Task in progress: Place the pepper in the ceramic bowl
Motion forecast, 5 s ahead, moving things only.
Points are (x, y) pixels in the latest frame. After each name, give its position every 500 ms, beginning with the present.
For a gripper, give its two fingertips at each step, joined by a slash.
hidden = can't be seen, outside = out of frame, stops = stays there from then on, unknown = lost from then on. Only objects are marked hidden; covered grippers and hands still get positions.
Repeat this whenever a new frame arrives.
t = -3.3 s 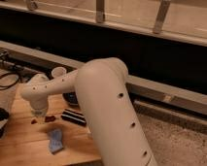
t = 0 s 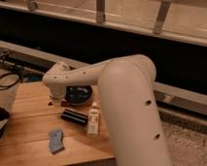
dark red chili pepper: (59, 103) (61, 104) (63, 105) (64, 105) (66, 106) (68, 108) stops
robot's right gripper: (56, 106)/(57, 102) (60, 105)/(61, 101) (60, 109)/(62, 98) (59, 111)/(62, 98) (57, 109)/(60, 95) (59, 90)/(60, 86) (58, 98)/(60, 85) (57, 105)/(60, 86) (58, 107)/(62, 89) (57, 110)/(59, 92) (56, 113)/(57, 96)

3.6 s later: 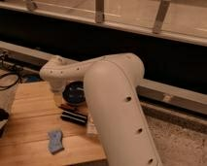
dark ceramic bowl: (77, 94) (77, 94) (78, 94) (78, 93) (80, 93) (81, 92) stops
robot's right gripper: (57, 105)/(60, 86) (58, 108)/(62, 89) (57, 111)/(59, 93) (56, 113)/(56, 96) (58, 115)/(58, 99) (63, 112)/(63, 96) (61, 113)/(61, 97) (59, 113)/(60, 97) (57, 115)/(59, 99) (56, 116)/(58, 101) (56, 111)/(57, 105)

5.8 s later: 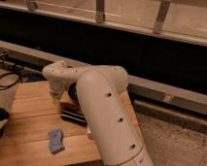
dark red chili pepper: (68, 106) (68, 105) (69, 104) (69, 103) (67, 102) stops
robot's right gripper: (55, 105)/(56, 104) (55, 102)/(55, 101) (56, 104)/(57, 97) (55, 106)/(57, 94) (51, 91)/(51, 88) (55, 89)/(56, 84) (57, 91)/(58, 87) (56, 96)/(58, 87) (59, 96)/(61, 90) (62, 96)/(64, 92) (56, 102)/(59, 89)

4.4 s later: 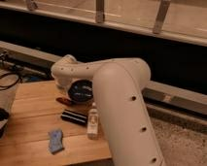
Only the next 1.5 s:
robot's right gripper: (62, 95)/(63, 92) (58, 101)/(61, 90) (52, 103)/(55, 87) (55, 104)/(58, 88)

